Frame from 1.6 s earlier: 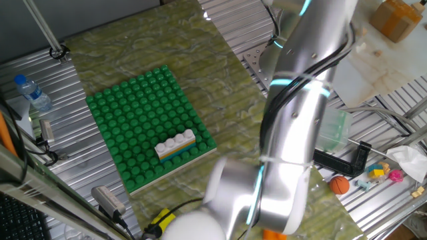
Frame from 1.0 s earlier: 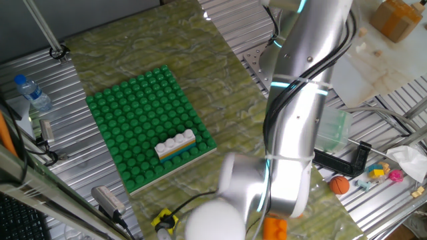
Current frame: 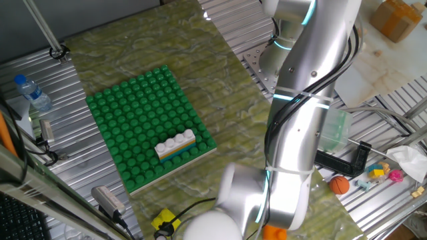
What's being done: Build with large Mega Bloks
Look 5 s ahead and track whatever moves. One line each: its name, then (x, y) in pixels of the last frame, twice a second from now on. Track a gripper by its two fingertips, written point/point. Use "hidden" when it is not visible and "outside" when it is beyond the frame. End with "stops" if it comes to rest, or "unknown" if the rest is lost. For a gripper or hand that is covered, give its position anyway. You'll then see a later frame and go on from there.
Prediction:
long yellow-orange block: hidden hidden hidden hidden hidden hidden hidden hidden (225, 239) hidden (209, 206)
gripper: outside outside outside outside outside outside outside outside outside/(209, 239) (214, 230)/(210, 224) (211, 210)/(206, 205)

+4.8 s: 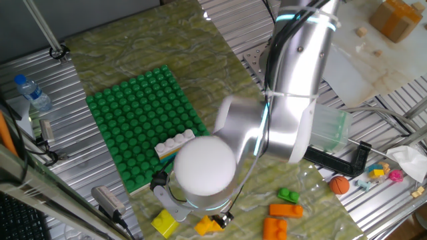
long yellow-orange block: (212, 215) (205, 194) (206, 191) (208, 193) stops
gripper: (215, 215)/(210, 209) (203, 196)/(198, 191) (209, 181)/(204, 177) (205, 198)/(200, 194) (209, 195)/(204, 191) (210, 197)/(202, 191) (210, 203)/(198, 193) stops

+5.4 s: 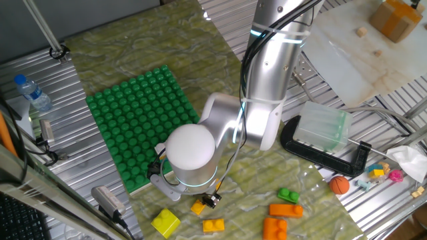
long yellow-orange block: (209, 196) (207, 193) (206, 191) (203, 189) (201, 189) (200, 188) (194, 177) (184, 159) (180, 155) (175, 152) (161, 146)
gripper: (208, 202)/(199, 195) (208, 202)/(199, 195) (204, 196)/(197, 190) (202, 195)/(196, 189) (200, 195)/(194, 189) (200, 196)/(194, 189) (191, 182)/(186, 174) (181, 161)/(176, 154) (180, 160)/(174, 153) (173, 157)/(169, 149) (160, 150)/(155, 143)

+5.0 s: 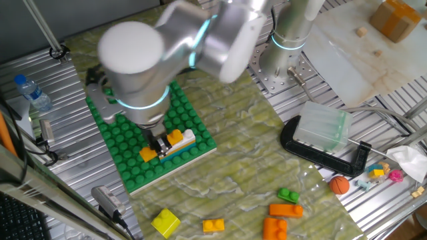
long yellow-orange block: (161, 146) (165, 141) (165, 137) (169, 137) (171, 139) (172, 139) stops
gripper: (160, 151)/(155, 143) (163, 146)/(158, 140) (163, 142)/(159, 134) (167, 142)/(163, 135) (169, 144)/(164, 137) (170, 144)/(166, 137) (171, 143)/(167, 136) stops

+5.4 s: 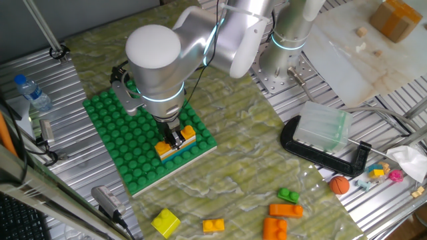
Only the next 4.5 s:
gripper: (173, 146)/(169, 139) (172, 146)/(167, 140) (172, 146)/(167, 139) (172, 145)/(165, 135) (175, 141)/(164, 128) (181, 135)/(176, 129) (176, 136)/(176, 136) (176, 136)/(176, 136) (175, 136)/(175, 136) (179, 131)/(179, 131)

